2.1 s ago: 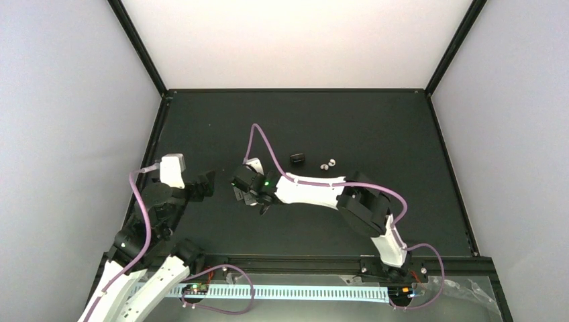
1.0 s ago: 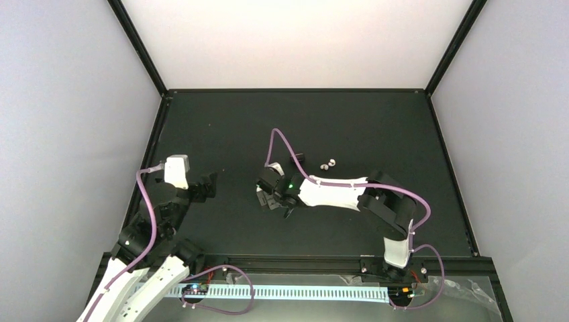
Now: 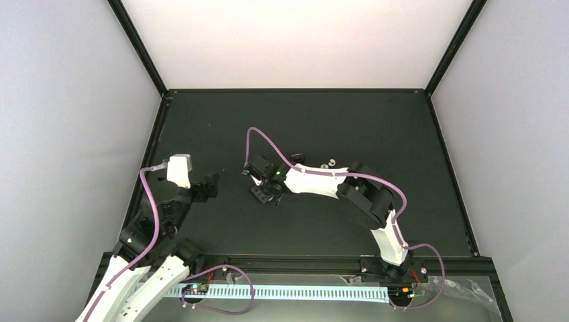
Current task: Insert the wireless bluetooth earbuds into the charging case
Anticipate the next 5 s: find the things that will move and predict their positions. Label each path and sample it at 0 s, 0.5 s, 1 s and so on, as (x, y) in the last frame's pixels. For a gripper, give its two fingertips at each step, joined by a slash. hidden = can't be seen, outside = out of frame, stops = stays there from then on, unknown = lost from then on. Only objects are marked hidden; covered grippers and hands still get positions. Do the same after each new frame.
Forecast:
white charging case: (264, 192) (264, 192) (267, 191) (285, 187) (307, 189) (307, 188) (307, 188) (307, 188) (304, 187) (285, 185) (278, 186)
left gripper: (219, 174)/(217, 184) (219, 174)/(217, 184) (222, 174)/(220, 184) (235, 176)/(231, 185) (280, 183)/(284, 189) (296, 182)/(299, 190) (305, 183)/(305, 192) (308, 185)/(307, 194) (304, 184)/(303, 194) (281, 180)/(282, 191) (275, 181)/(277, 193)
right gripper: (256, 195)/(265, 202) (256, 195)/(265, 202) (260, 195)/(268, 199) (283, 193)/(292, 184) (305, 196)/(313, 185) (305, 197)/(313, 185) (304, 197)/(313, 184) (302, 200)/(313, 181) (299, 202)/(311, 176) (296, 200)/(309, 178) (285, 201)/(292, 177)

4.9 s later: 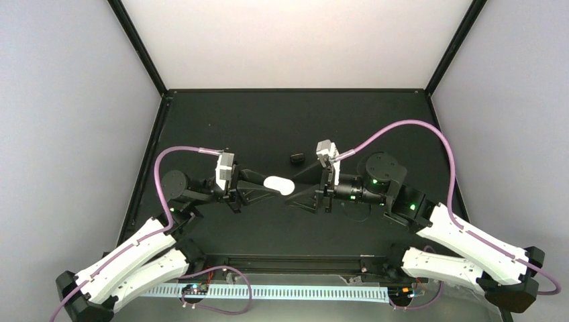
left gripper: (276, 181)/(278, 192) (269, 186)/(270, 198) (269, 186)/(270, 198) (269, 186)/(271, 198) (269, 189)/(271, 203) (269, 189)/(271, 203) (269, 189)/(271, 203) (271, 186)/(273, 199) (273, 183)/(275, 197) stops
right gripper: (285, 202)/(292, 178) (285, 198)/(293, 168) (277, 198)/(289, 166) (279, 196)/(292, 165) (283, 187)/(297, 159) (279, 190)/(289, 166) (276, 193)/(280, 175) (279, 187)/(283, 175) (281, 182)/(284, 174) (283, 178)/(286, 173) (285, 177)/(287, 172)

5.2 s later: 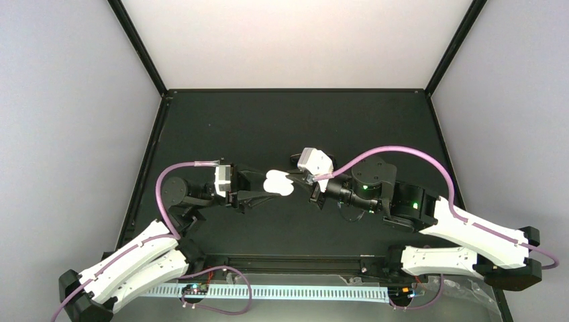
white charging case: (278, 182) (283, 178) (288, 170) (292, 165) (292, 164) (293, 164) (292, 166) (278, 178) (268, 190) (263, 198) (262, 199)
left gripper: (270, 174)/(279, 195) (270, 170)/(282, 190) (275, 169)/(285, 187) (285, 159)/(292, 176) (288, 160)/(296, 175) (289, 162)/(295, 175) (289, 165)/(294, 176) (275, 175)/(279, 188) (265, 187)/(270, 201) (260, 196)/(264, 209) (258, 197)/(263, 210)
right gripper: (285, 176)/(288, 172) (290, 173)/(292, 168) (296, 166)/(299, 161) (299, 161)/(301, 157) (300, 160)/(302, 156) (300, 160)/(302, 156) (296, 166)/(304, 156) (311, 154)/(334, 136) (328, 160)/(342, 142) (336, 168)/(340, 151) (332, 165)/(336, 149)

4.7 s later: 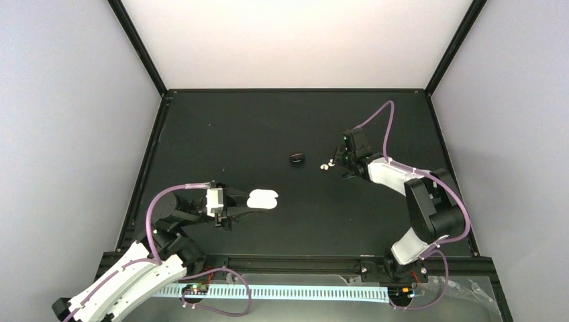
white charging case: (262, 199) (262, 199) (261, 199) (261, 199) (261, 199) (261, 199) (266, 195) (270, 187) (272, 194) stops
left gripper: (259, 197)/(263, 210) (258, 197)/(262, 210) (258, 197)/(262, 210) (258, 197)/(262, 210) (258, 197)/(262, 210) (258, 196)/(262, 210) (263, 192)/(267, 205) (267, 184)/(271, 197) (268, 190)/(272, 203) stops
right gripper: (333, 165)/(337, 149) (331, 165)/(335, 149) (330, 164)/(333, 148) (328, 162)/(332, 146) (327, 160)/(330, 146) (327, 157)/(328, 152) (321, 169)/(321, 165) (308, 183)/(308, 179) (288, 194)/(288, 191) (281, 197)/(281, 194) (280, 196)/(280, 192)

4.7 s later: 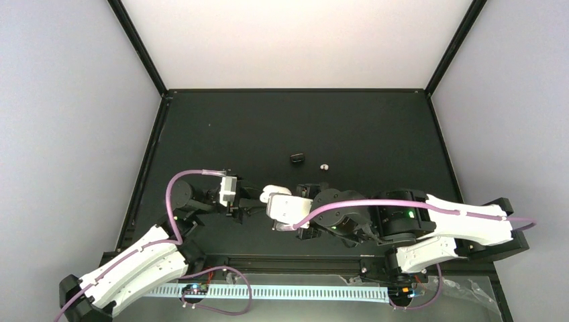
right gripper: (279, 197)/(279, 194) (280, 195)/(280, 191) (280, 194)/(280, 191) (280, 193)/(280, 190) (280, 193)/(280, 189) (280, 192)/(280, 188) (282, 194)/(285, 185) (288, 193)/(301, 174) (287, 191)/(307, 167) (281, 196)/(298, 173) (278, 193)/(296, 172)

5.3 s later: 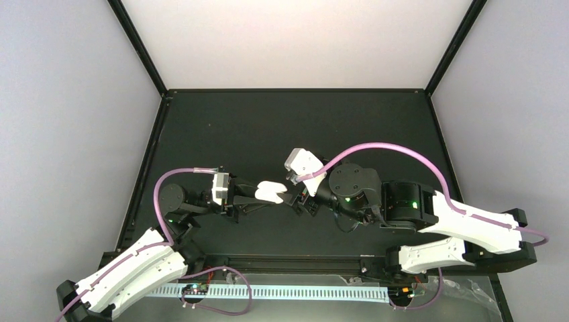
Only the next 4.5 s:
right gripper: (276, 194)/(293, 173) (280, 189)/(300, 168) (287, 190)/(304, 170) (280, 204)/(285, 187) stops

